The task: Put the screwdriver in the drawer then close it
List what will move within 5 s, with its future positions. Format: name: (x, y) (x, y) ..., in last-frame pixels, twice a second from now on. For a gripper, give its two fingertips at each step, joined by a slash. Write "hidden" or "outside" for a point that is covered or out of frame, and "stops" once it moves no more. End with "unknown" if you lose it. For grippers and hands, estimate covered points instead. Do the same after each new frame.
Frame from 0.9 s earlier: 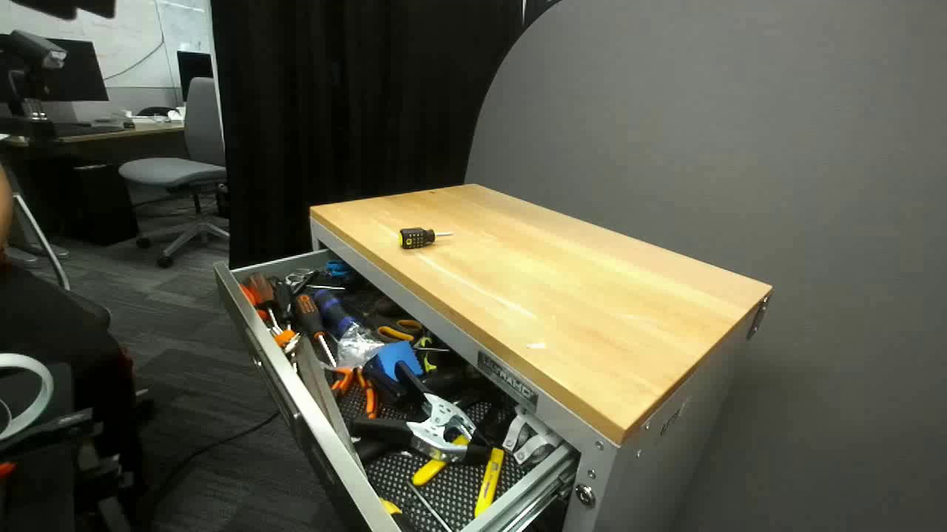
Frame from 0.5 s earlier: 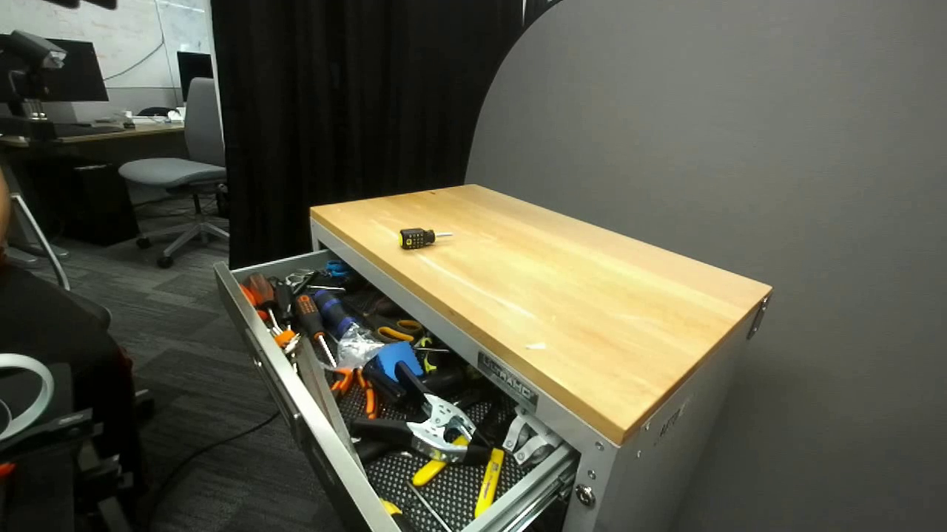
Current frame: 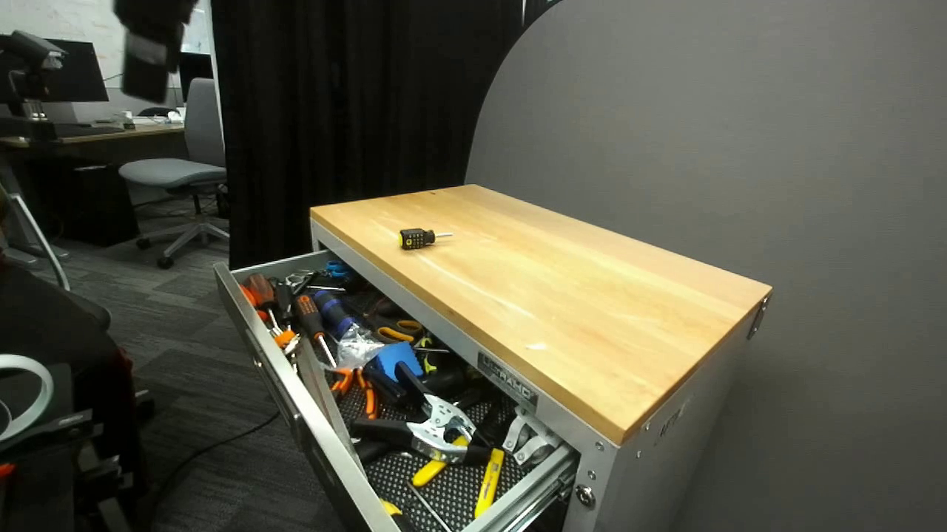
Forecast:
stubby black and yellow screwdriver: (423, 238) (423, 238) (423, 238) (423, 238) (424, 238) (425, 239) (418, 246) (369, 259) (330, 314) (321, 347) (321, 347)
gripper: (151, 101)/(165, 75) (281, 197)/(274, 158) (365, 215)/(352, 179) (391, 228)/(375, 195) (413, 241)/(392, 212) (425, 248)/(412, 235) (430, 255)/(420, 245) (366, 272)/(357, 260) (331, 287)/(321, 266) (270, 310)/(256, 270) (207, 380)/(201, 337)

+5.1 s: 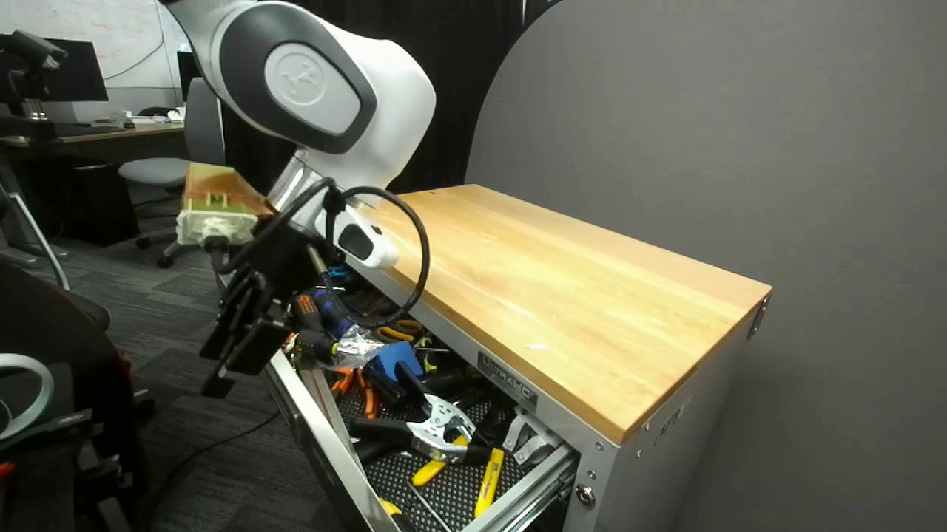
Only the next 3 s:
metal tool drawer with black front: (389, 390) (395, 390) (411, 389) (429, 387) (441, 381) stops
gripper: (213, 397)/(210, 360) (274, 394)/(274, 389) (318, 375)/(317, 372) (350, 358)/(349, 355) (376, 336)/(375, 333) (390, 313)/(389, 310) (348, 313)/(333, 285)

